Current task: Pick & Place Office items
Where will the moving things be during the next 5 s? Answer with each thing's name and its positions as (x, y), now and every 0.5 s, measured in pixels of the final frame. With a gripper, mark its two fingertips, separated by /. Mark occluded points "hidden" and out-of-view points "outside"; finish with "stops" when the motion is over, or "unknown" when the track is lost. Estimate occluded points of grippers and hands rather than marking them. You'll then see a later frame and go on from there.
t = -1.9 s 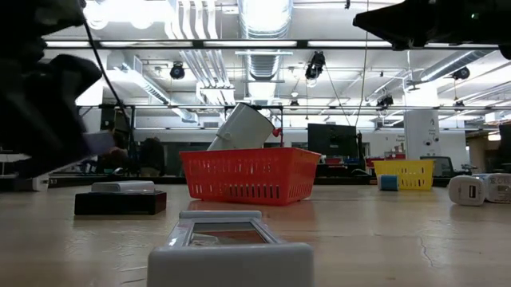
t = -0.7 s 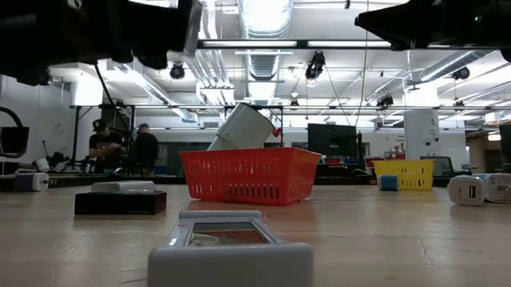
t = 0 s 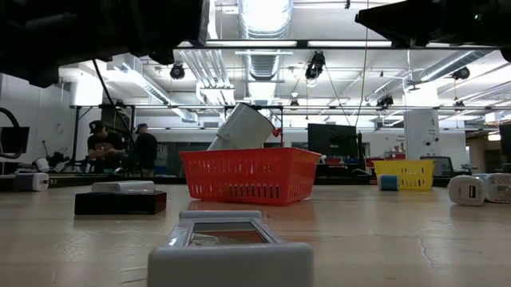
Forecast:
flat lavender-gray device: (202, 19) (230, 57) (251, 98) (256, 124) (251, 133) (245, 136) (239, 140) (236, 147) (234, 158) (233, 168) (232, 173)
robot's left gripper: (207, 18)/(201, 9) (234, 53)/(231, 48) (260, 99)/(259, 96) (265, 128)/(263, 127) (259, 137)/(257, 137) (253, 140)/(250, 141) (247, 140)/(242, 141) (245, 153)/(240, 155) (249, 169)/(243, 171) (249, 177)/(242, 179) (252, 175)/(242, 179)

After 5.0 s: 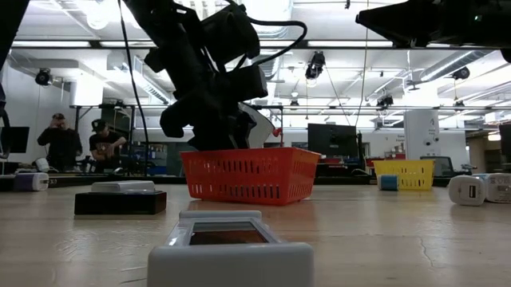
robot's left gripper: (252, 175)/(242, 179) (258, 158)/(249, 160) (238, 121)/(229, 120) (192, 113)/(175, 107) (175, 128)/(152, 121) (173, 156)/(149, 154) (164, 170)/(134, 169) (157, 176)/(125, 175) (158, 182)/(126, 181) (152, 208)/(118, 213) (152, 217)/(119, 226)

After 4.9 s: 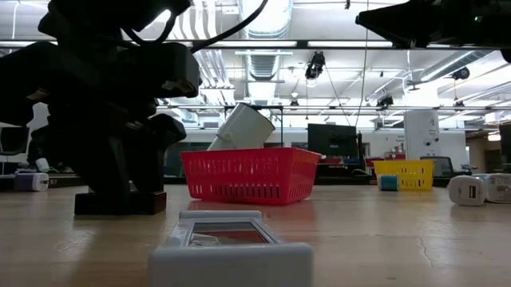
black rectangular box: (121, 203) (123, 203) (125, 203) (135, 204) (146, 205) (165, 171) (186, 127) (208, 84) (223, 70) (244, 99) (250, 131)
robot's left gripper: (154, 215)/(120, 223) (146, 219)/(125, 226) (145, 220)/(120, 227) (157, 217)/(131, 223) (179, 214)/(154, 220) (204, 187)/(181, 190) (219, 127)/(198, 125) (225, 76)/(214, 68) (236, 54)/(234, 47) (255, 89)/(256, 84) (275, 136)/(277, 135)

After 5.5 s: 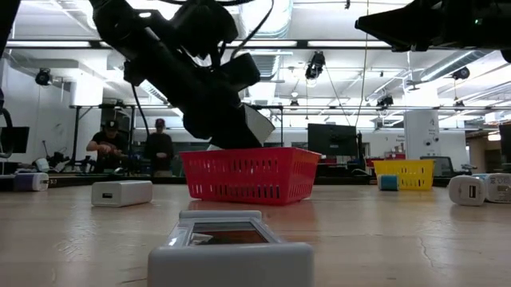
black rectangular box: (246, 158) (238, 166) (235, 169) (236, 169) (237, 168) (239, 167) (239, 167) (239, 167) hidden hidden hidden
robot's left gripper: (267, 161)/(268, 163) (254, 175)/(253, 176) (250, 179)/(248, 179) (251, 178)/(249, 178) (259, 169)/(257, 169) (257, 171)/(253, 170) (254, 173)/(249, 174) (260, 168)/(254, 168) (273, 102)/(269, 96) (236, 40)/(231, 30) (184, 55)/(179, 46)

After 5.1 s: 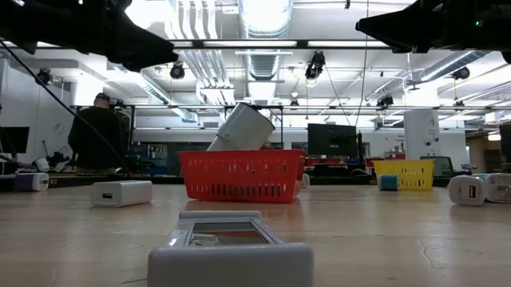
robot's left gripper: (179, 59)/(175, 51) (175, 56)/(170, 48) (173, 66)/(169, 59) (154, 92)/(152, 86) (118, 111)/(115, 109) (78, 122)/(63, 122) (69, 120)/(54, 120) (56, 133)/(47, 132) (41, 152)/(32, 155) (39, 164)/(28, 169) (30, 169)/(17, 175)

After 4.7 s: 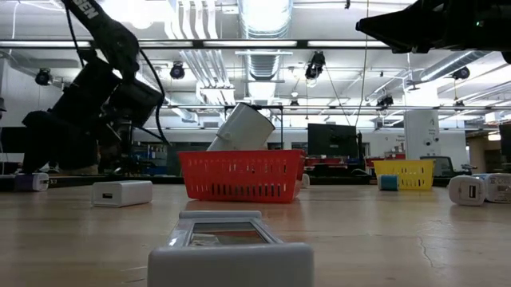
purple and white USB charger: (32, 182) (32, 182) (32, 182) (32, 182) (33, 183) (42, 182) (61, 177) (98, 157) (145, 130) (192, 101) (221, 83)
robot's left gripper: (35, 166)/(23, 172) (31, 170)/(18, 177) (29, 177)/(17, 185) (26, 182)/(16, 189) (24, 184)/(19, 188) (28, 185)/(22, 188) (54, 182)/(51, 183) (84, 167)/(83, 167) (146, 142)/(146, 140) (205, 108)/(205, 105) (240, 94)/(238, 91)
robot's right gripper: (359, 25)/(357, 26) (359, 24)/(357, 26) (359, 24)/(357, 26) (359, 24)/(357, 26) (359, 24)/(357, 26) (359, 24)/(357, 26) (359, 24)/(357, 26) (359, 24)/(357, 26) (359, 24)/(357, 26) (359, 25)/(357, 26) (349, 44)/(348, 46)

